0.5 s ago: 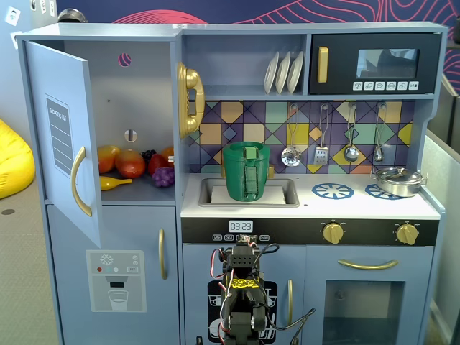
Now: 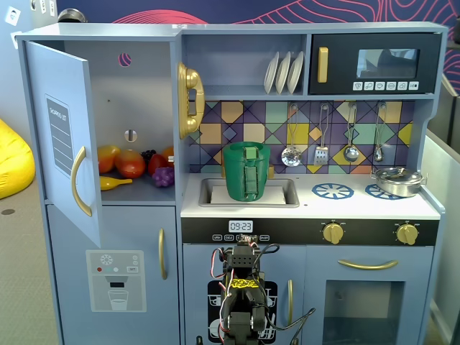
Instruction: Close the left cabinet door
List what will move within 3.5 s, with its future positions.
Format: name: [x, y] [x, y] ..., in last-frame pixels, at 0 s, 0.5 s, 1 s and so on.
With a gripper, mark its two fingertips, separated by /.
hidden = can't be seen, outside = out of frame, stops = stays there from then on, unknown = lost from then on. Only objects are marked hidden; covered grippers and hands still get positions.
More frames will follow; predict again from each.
blue cabinet door with shopping list: [63, 142] [63, 142] [63, 142] [69, 139] [83, 132] [97, 124] [102, 121] [102, 121]
black robot gripper: [243, 253]/[243, 260] [160, 253]/[159, 262] [77, 253]/[75, 263] [43, 247]/[40, 257] [83, 231]/[77, 239] [122, 215]/[115, 221] [177, 225]/[172, 231] [243, 254]/[243, 261]

